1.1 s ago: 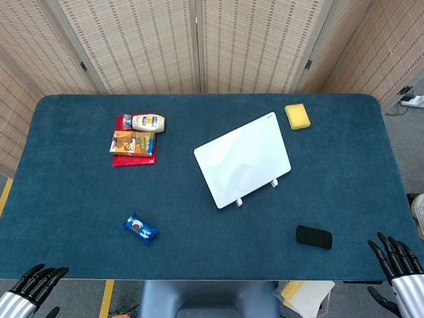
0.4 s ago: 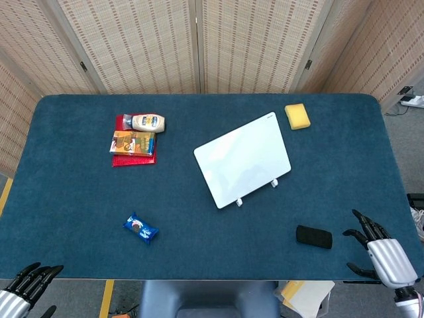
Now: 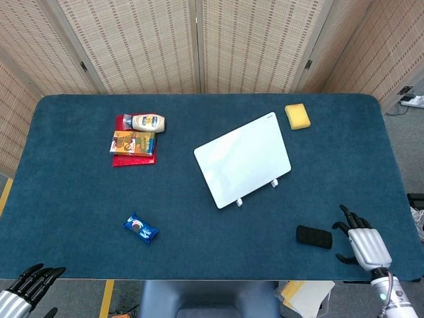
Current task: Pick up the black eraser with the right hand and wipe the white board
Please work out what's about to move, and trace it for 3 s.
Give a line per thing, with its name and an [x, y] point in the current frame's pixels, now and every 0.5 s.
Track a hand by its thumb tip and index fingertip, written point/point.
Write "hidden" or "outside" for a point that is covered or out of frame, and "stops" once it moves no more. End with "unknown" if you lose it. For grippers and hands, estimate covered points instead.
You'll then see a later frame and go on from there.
black eraser: [314, 237] [314, 237] [311, 236] [296, 203] [269, 173] [253, 161] [251, 159]
left robot hand: [56, 309]/[66, 268] [54, 309]/[64, 268] [54, 308]/[62, 268] [58, 308]/[68, 268] [59, 305]/[69, 264] [55, 300]/[64, 258] [54, 300]/[62, 258]
right robot hand: [336, 255]/[333, 227] [322, 253]/[318, 225] [311, 246]/[309, 224] [296, 213]/[296, 191] [269, 183]/[269, 162] [253, 172]/[252, 151] [252, 169]/[253, 134]

